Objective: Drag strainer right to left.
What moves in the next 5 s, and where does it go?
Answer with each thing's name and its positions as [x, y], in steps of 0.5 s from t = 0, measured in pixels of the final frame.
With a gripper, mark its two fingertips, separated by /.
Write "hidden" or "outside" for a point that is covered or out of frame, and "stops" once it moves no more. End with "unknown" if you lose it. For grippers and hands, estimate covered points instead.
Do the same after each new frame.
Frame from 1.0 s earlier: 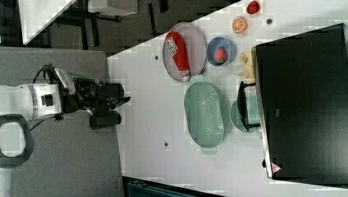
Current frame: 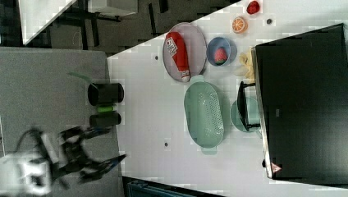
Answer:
green oval strainer: [204, 115] [204, 115] [204, 115] [204, 115] [202, 116] [195, 118] [185, 121] [171, 120] [159, 119] [152, 120] [147, 120]
black robot gripper: [111, 130]/[127, 155] [154, 118]/[164, 143] [197, 107]/[201, 130] [205, 103]/[209, 124] [203, 106]/[206, 128] [196, 109]/[198, 130] [184, 111]/[186, 132] [171, 112]/[173, 131] [161, 113]/[162, 131] [154, 113]/[156, 131] [149, 113]/[150, 131]

